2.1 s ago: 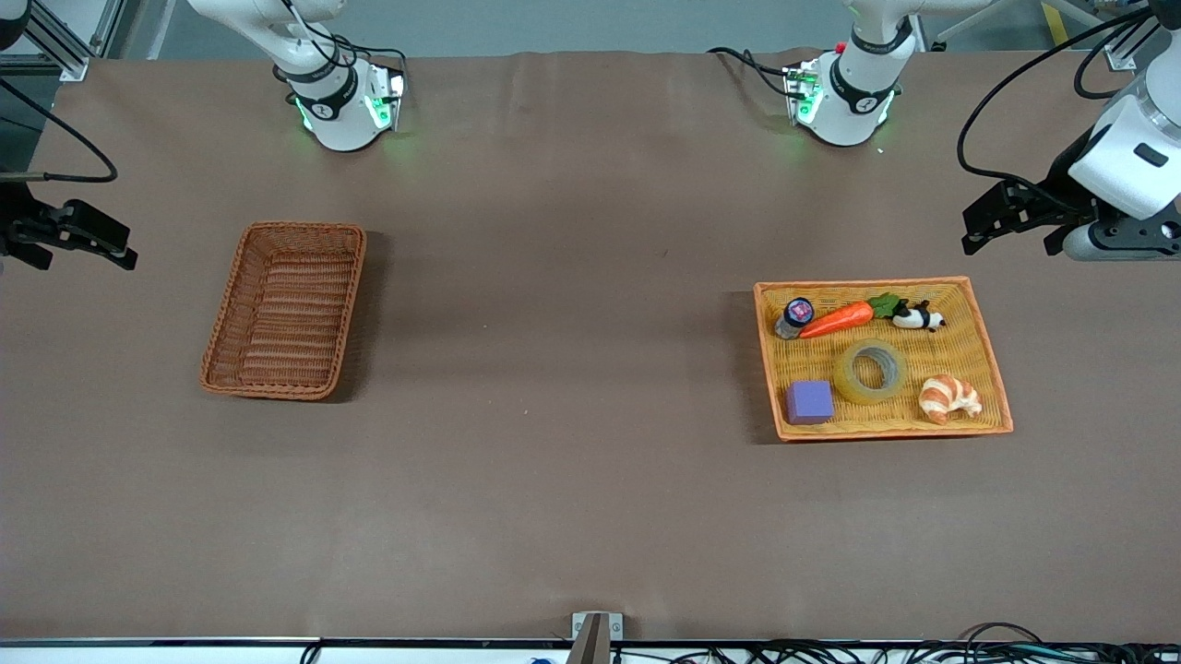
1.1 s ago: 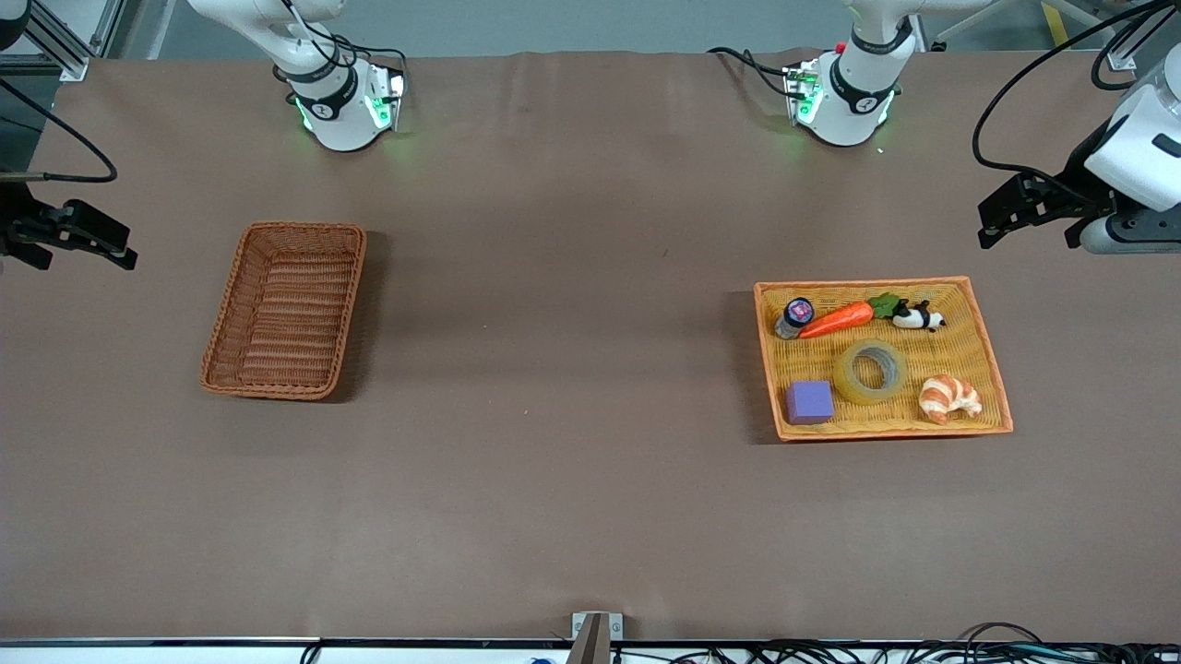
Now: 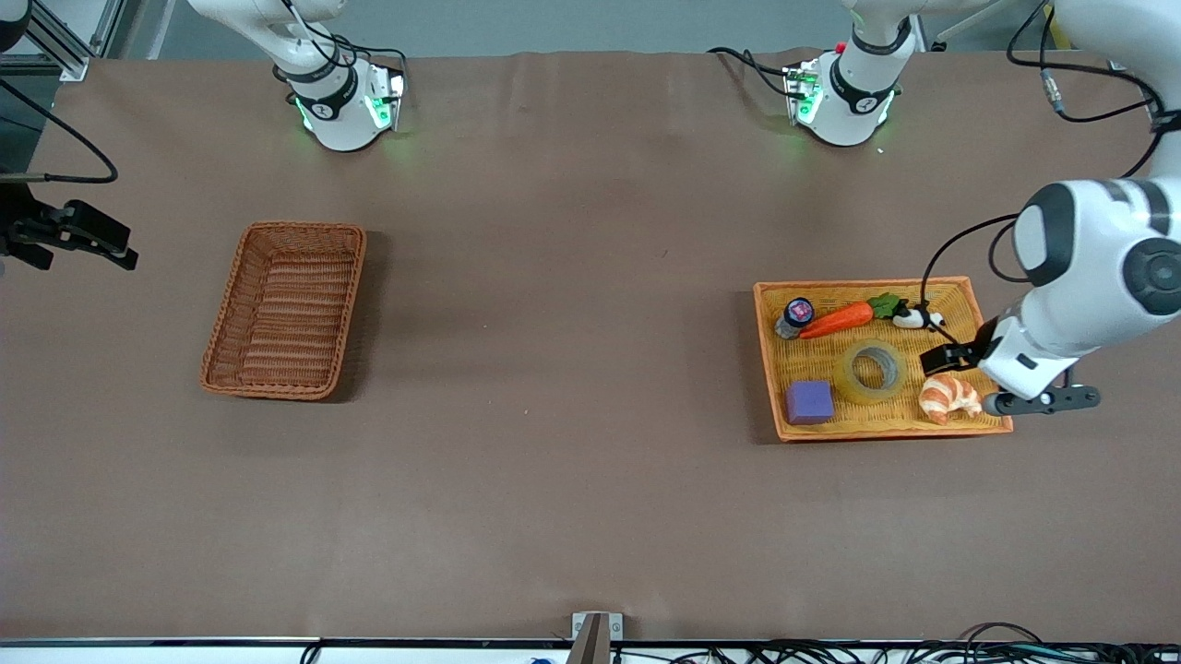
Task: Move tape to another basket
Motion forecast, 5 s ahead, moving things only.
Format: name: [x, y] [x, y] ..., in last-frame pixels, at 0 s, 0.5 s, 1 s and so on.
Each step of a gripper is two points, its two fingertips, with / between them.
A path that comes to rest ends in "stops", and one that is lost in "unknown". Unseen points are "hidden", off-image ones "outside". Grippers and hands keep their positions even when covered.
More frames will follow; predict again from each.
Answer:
yellow tape roll: [871, 373] [871, 373] [872, 372] [877, 369] [881, 349] [720, 339] [604, 328] [544, 325] stops
robot's left gripper: [927, 371]/[985, 366] [890, 376]/[939, 370] [878, 373]/[918, 368] [898, 365]/[909, 364] [910, 352]/[923, 351] [735, 335]/[747, 335] [592, 321]/[603, 322] [555, 328]/[566, 329] [545, 329]/[579, 334] [601, 333]/[658, 333] [720, 347]/[782, 345]
robot's right gripper: [53, 262]/[131, 262] [53, 262]/[131, 262] [52, 262]/[130, 262] [53, 262]/[130, 262] [52, 262]/[130, 262] [52, 262]/[130, 262] [52, 262]/[130, 262] [52, 262]/[130, 262] [58, 263]/[136, 263] [218, 293]/[288, 292] [417, 343]/[475, 336]

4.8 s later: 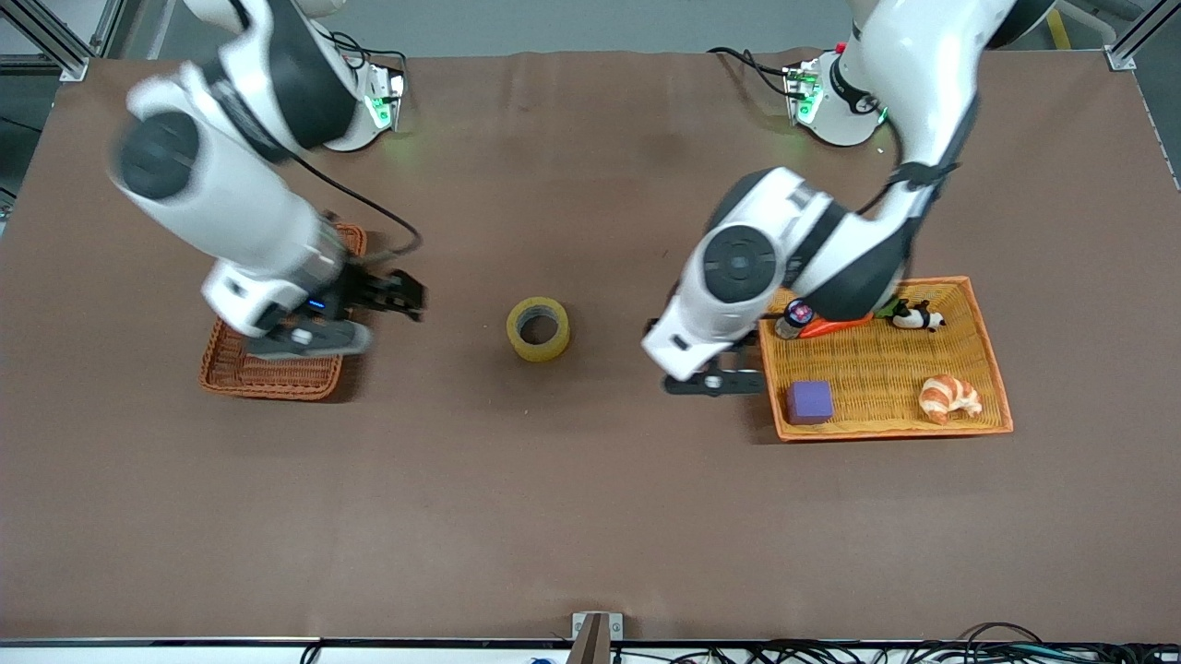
yellow tape roll: [537, 330] [537, 330] [537, 330] [537, 330] [511, 329] [414, 326] [339, 317] [289, 299] [279, 299] [294, 307] [297, 308]
robot's left gripper: [664, 344]/[723, 342] [790, 348]/[856, 342] [932, 311]/[1011, 304] [1008, 271]/[1083, 270] [1005, 264]/[1081, 265] stops
robot's right gripper: [350, 321]/[414, 315] [468, 342]/[521, 334] [491, 340]/[539, 331] [498, 344]/[532, 337] [509, 341]/[520, 339] [439, 346]/[452, 346] [242, 313]/[257, 312] [216, 300]/[228, 298] [246, 307]/[258, 305] [259, 313]/[281, 309] [189, 322]/[244, 315]

